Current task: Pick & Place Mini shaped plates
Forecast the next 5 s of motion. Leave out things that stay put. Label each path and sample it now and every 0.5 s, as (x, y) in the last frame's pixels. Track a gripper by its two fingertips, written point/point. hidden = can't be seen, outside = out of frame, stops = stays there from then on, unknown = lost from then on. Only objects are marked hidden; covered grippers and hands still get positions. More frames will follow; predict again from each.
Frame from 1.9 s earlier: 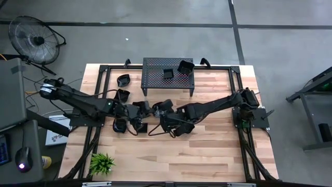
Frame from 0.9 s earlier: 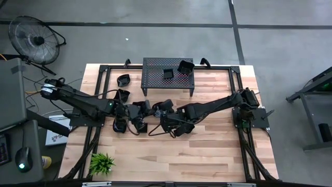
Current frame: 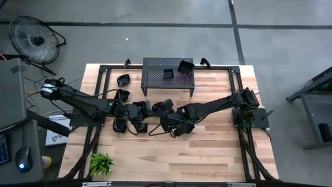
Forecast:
black leaf-shaped mini plate: (159, 109) (159, 109) (159, 109) (157, 97) (155, 85) (153, 77) (153, 75) stops
robot's left gripper: (155, 114)/(155, 114) (155, 114)/(155, 114) (155, 114)/(155, 114) (155, 109)/(155, 109) (153, 93)/(153, 93) (150, 82)/(150, 82) (149, 75)/(149, 75) (151, 77)/(151, 77) (151, 78)/(151, 78) stops
robot's right gripper: (166, 117)/(166, 117) (166, 117)/(166, 117) (167, 120)/(165, 117) (174, 117)/(172, 111) (182, 119)/(182, 113) (184, 121)/(184, 116) (183, 121)/(183, 116) stops

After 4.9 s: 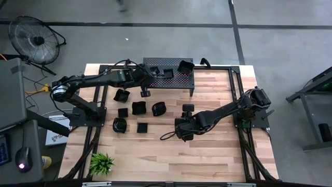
robot's left gripper: (151, 79)/(151, 79) (152, 80)/(152, 80) (152, 79)/(152, 82) (151, 76)/(152, 81) (153, 81)/(153, 86) (156, 94)/(155, 99) (156, 106)/(155, 111) (163, 118)/(162, 122) (166, 120)/(164, 125) (169, 119)/(167, 124) (169, 120)/(167, 124)
robot's right gripper: (182, 122)/(182, 117) (182, 122)/(182, 117) (182, 122)/(182, 117) (182, 122)/(182, 117) (186, 122)/(186, 117) (189, 125)/(189, 120) (194, 131)/(193, 126) (196, 135)/(195, 130) (196, 132)/(195, 128) (195, 130)/(193, 126) (194, 130)/(193, 126)

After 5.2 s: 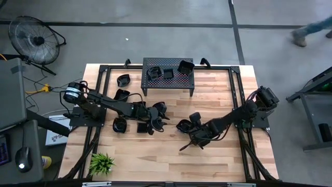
black leaf-shaped mini plate: (185, 126) (184, 127) (183, 127) (182, 127) (179, 126) (175, 126) (175, 125) (175, 125) (175, 125) (175, 124) (175, 120)
robot's left gripper: (169, 120)/(167, 124) (169, 120)/(167, 124) (169, 120)/(167, 124) (170, 120)/(167, 123) (170, 124)/(166, 126) stops
robot's right gripper: (194, 130)/(192, 125) (193, 129)/(193, 127) (193, 129)/(193, 129) (191, 130)/(191, 130) (188, 128)/(188, 128) (185, 128)/(185, 128) (184, 127)/(184, 127) (184, 127)/(184, 127) (184, 127)/(184, 127) (185, 127)/(183, 124) (187, 122)/(187, 115)

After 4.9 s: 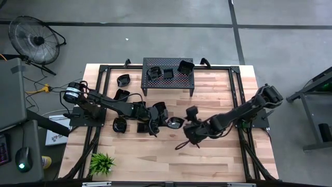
black leaf-shaped mini plate: (175, 123) (174, 110) (164, 95) (158, 86) (154, 72) stops
robot's left gripper: (168, 126)/(167, 126) (167, 114)/(167, 114) (159, 101)/(159, 101) (152, 92)/(152, 92) (149, 78)/(149, 78) stops
robot's right gripper: (186, 123)/(185, 118) (192, 119)/(193, 113) (190, 119)/(192, 113) (188, 121)/(190, 116) (186, 125)/(188, 119) stops

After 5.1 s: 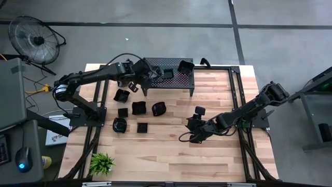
robot's left gripper: (148, 77)/(148, 77) (148, 77)/(148, 77) (148, 77)/(148, 77) (149, 75)/(147, 78) (149, 74)/(146, 79) (148, 73)/(144, 79) (145, 86)/(141, 93) (143, 105)/(139, 111) stops
robot's right gripper: (186, 125)/(187, 120) (185, 126)/(187, 120) (185, 126)/(187, 120) (185, 126)/(187, 120) (185, 126)/(187, 120) (186, 126)/(187, 120) (188, 129)/(188, 123) (178, 133)/(176, 128) (171, 121)/(168, 117) (168, 115)/(165, 111) (166, 111)/(164, 108)

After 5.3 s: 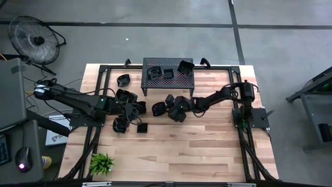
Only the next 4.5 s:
black leaf-shaped mini plate: (159, 109) (159, 107) (160, 106) (161, 106) (162, 112) stops
robot's left gripper: (142, 106)/(140, 113) (142, 106)/(140, 113) (142, 106)/(140, 113) (142, 106)/(140, 113) (142, 106)/(140, 114) (144, 109)/(141, 116) (146, 109)/(143, 115) (152, 110)/(148, 115) (155, 115)/(151, 118) (156, 115)/(152, 118)
robot's right gripper: (166, 111)/(164, 108) (167, 112)/(165, 109) (167, 112)/(166, 111) (167, 112)/(167, 112) (167, 118)/(167, 118) stops

